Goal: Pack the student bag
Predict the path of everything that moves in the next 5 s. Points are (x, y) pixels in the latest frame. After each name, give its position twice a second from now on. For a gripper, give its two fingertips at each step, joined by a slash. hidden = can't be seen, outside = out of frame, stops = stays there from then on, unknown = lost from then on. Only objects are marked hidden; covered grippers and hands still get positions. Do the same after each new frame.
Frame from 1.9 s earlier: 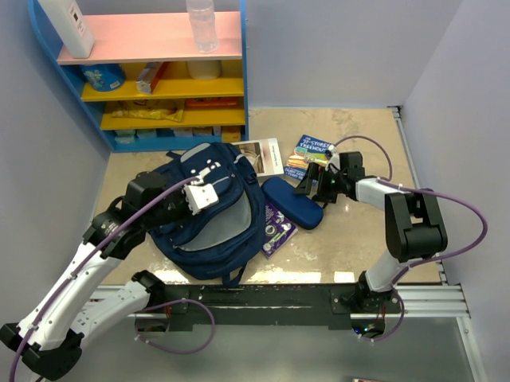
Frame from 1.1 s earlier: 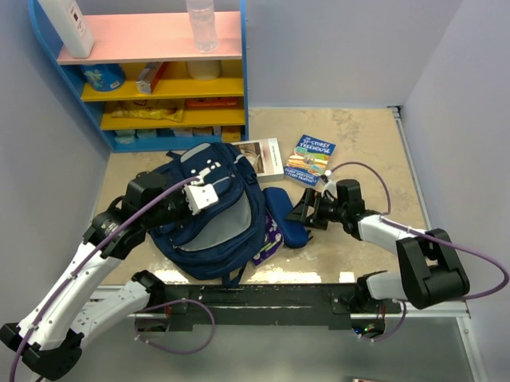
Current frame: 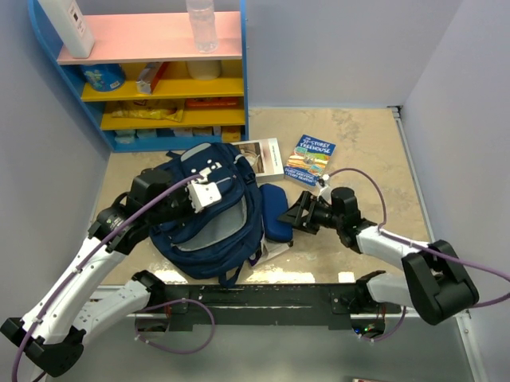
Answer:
navy blue backpack: (207, 211) (208, 211) (208, 211) (209, 210) (208, 209) (207, 209) (206, 207) (206, 206) (220, 208) (216, 203) (218, 202)
blue pencil case: (276, 213) (278, 216) (278, 207) (282, 193) (276, 203) (264, 215) hidden hidden hidden hidden hidden
white book with coffee cup photo: (251, 160) (251, 160) (251, 160) (251, 160) (251, 160) (251, 160) (251, 160) (252, 161) (257, 164) (262, 163) (262, 163)
robot's left gripper: (203, 201)/(203, 201) (204, 201)/(204, 201) (205, 201)/(205, 201) (205, 201)/(205, 201) (202, 197)/(202, 197) (203, 195)/(203, 195) (205, 196)/(205, 196) (203, 197)/(203, 197) (211, 195)/(211, 195) (213, 196)/(213, 196) (210, 191)/(210, 191)
robot's right gripper: (277, 219)/(288, 225) (274, 223)/(282, 230) (281, 214)/(286, 217) (286, 199)/(292, 201) (285, 203)/(290, 205) (273, 215)/(278, 217) (228, 205)/(235, 207) (193, 202)/(208, 202) (227, 213)/(247, 208) (236, 219)/(249, 206) (214, 270)/(223, 258)

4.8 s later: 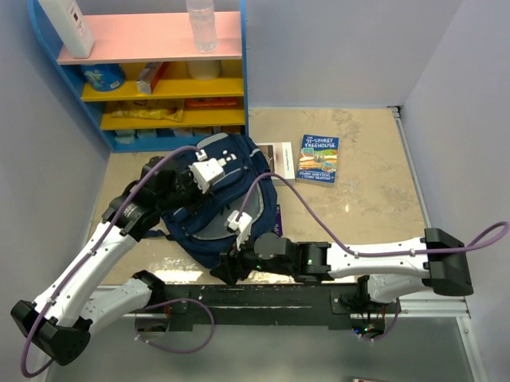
navy blue backpack: (218, 202) (218, 203) (204, 206) (199, 204) (197, 201) stops
robot's left gripper: (212, 192)/(212, 192) (210, 195)/(210, 195) (219, 192)/(219, 192) (228, 186)/(232, 190) (184, 151)/(200, 173) (165, 171)/(175, 191) (169, 183)/(177, 206) (170, 186)/(178, 208) (177, 200)/(181, 223) (189, 216)/(186, 245) (197, 212)/(196, 230)
robot's right gripper: (211, 271)/(221, 256) (238, 250)/(249, 244) (244, 232)/(267, 224) (203, 258)/(225, 245) (191, 248)/(210, 240) (191, 258)/(207, 252) (194, 251)/(211, 248) (204, 249)/(211, 248) (227, 243)/(227, 243) (231, 244)/(232, 244) (231, 242)/(232, 243)

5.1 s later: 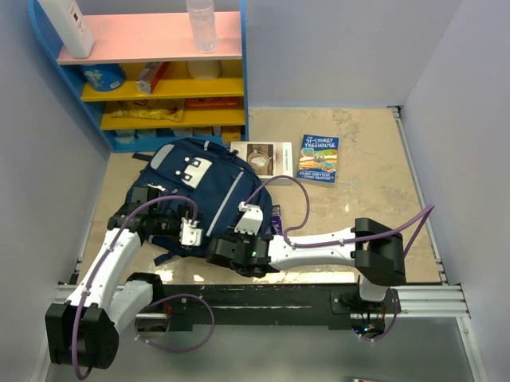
robot's left gripper: (202, 215)/(200, 234) (200, 218)/(200, 223) (200, 202)/(200, 202) (200, 204)/(200, 204) (200, 205)/(200, 205) (200, 205)/(200, 205) (200, 206)/(200, 206) (200, 207)/(200, 207) (200, 216)/(200, 216) (200, 218)/(200, 218) (197, 207)/(197, 228)
robot's right gripper: (231, 242)/(232, 242) (230, 240)/(231, 241) (224, 232)/(233, 233) (219, 221)/(233, 217) (220, 225)/(233, 222) (222, 229)/(232, 228) (221, 227)/(229, 226) (228, 226)/(228, 226) (238, 230)/(238, 230) (252, 218)/(252, 218) (250, 222)/(250, 222)

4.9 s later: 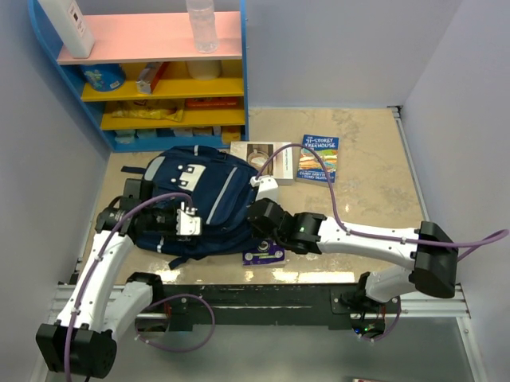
navy blue backpack: (198, 202) (193, 206) (188, 213) (186, 213) (187, 213) (188, 211) (189, 211) (190, 210) (191, 208) (191, 210) (190, 212)
robot's left gripper: (196, 213)/(195, 229) (206, 211)/(204, 240) (221, 235)/(215, 257) (220, 246)/(218, 254) (220, 248)/(220, 248) (218, 247)/(218, 247) (212, 249)/(212, 249) (205, 248)/(205, 248) (207, 236)/(195, 264) (231, 203)/(231, 232) (238, 212)/(242, 238)
robot's right gripper: (251, 221)/(251, 221) (236, 238)/(236, 238) (228, 252)/(228, 252) (229, 253)/(229, 253) (232, 254)/(232, 254) (241, 240)/(241, 240) (252, 225)/(252, 225) (258, 204)/(258, 204) (259, 206)/(259, 206) (252, 216)/(252, 216) (256, 220)/(256, 220)

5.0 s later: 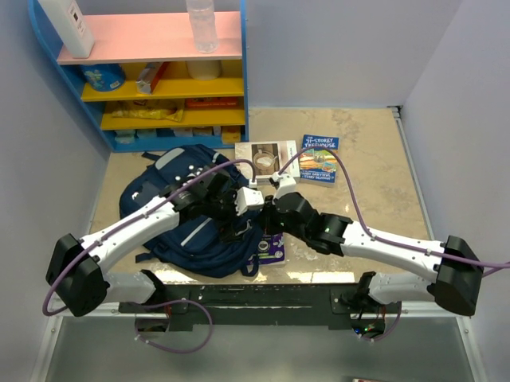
robot's left gripper: (238, 212)/(242, 238) (239, 215)/(242, 234) (244, 228)/(244, 245) (240, 217)/(246, 245) (240, 226)/(241, 227) (232, 240)/(232, 240) (224, 246)/(224, 246) (225, 241)/(225, 241) stops
robot's right gripper: (256, 219)/(256, 219) (257, 221)/(257, 221) (257, 220)/(257, 220) (257, 219)/(257, 219) (258, 220)/(258, 220) (263, 212)/(263, 212) (253, 217)/(260, 214) (244, 246)/(250, 233) (239, 243)/(242, 236) (241, 236)/(241, 236) (247, 228)/(247, 228)

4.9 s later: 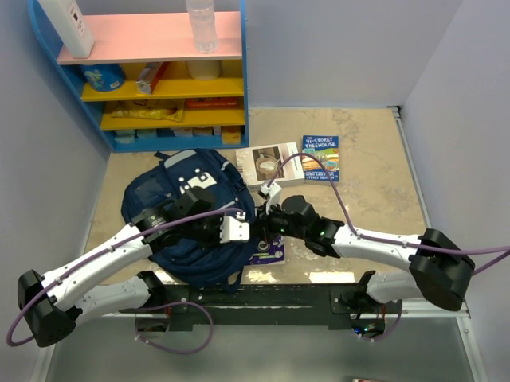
navy blue backpack: (190, 217) (190, 220) (189, 221) (188, 221) (188, 221) (187, 220) (184, 217) (182, 214) (181, 212) (185, 210) (194, 209)
robot's left gripper: (227, 236)/(227, 236) (220, 250)/(220, 250) (216, 257)/(216, 257) (214, 260)/(214, 260) (212, 263)/(212, 263) (206, 246)/(206, 246) (196, 245)/(194, 250) (221, 200)/(221, 230) (214, 211)/(217, 238) (208, 213)/(208, 213) (199, 209)/(199, 209)
robot's right gripper: (248, 228)/(248, 228) (247, 219)/(247, 219) (240, 210)/(240, 210) (236, 196)/(236, 196) (232, 180)/(240, 175) (253, 185)/(262, 180) (238, 218)/(243, 214) (237, 218)/(240, 215) (240, 221)/(243, 219) (253, 205)/(258, 203) (250, 202)/(258, 194)

